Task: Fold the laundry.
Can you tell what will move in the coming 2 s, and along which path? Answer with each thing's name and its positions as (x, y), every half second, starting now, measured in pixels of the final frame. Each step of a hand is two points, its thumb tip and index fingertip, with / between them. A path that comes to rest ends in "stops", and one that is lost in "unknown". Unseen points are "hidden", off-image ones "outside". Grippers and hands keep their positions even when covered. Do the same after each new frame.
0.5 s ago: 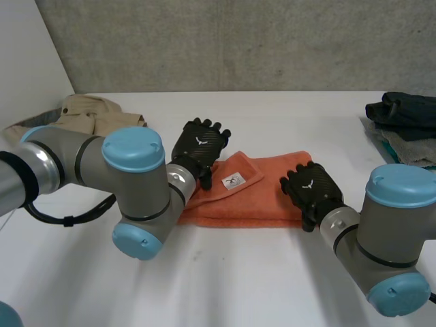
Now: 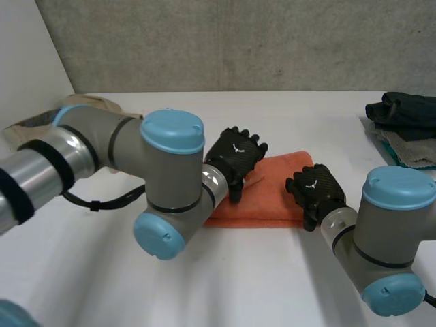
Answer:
orange towel: (241, 191) (241, 191) (240, 190) (251, 193) (246, 194)
left robot hand: (235, 200)/(264, 147) (224, 197)/(251, 153) (192, 171)/(208, 132) (177, 170)/(194, 122) (173, 171)/(191, 114)
right robot hand: (309, 228)/(289, 183) (303, 230)/(283, 196) (302, 231)/(282, 197) (322, 218)/(306, 186) (259, 194)/(238, 188)

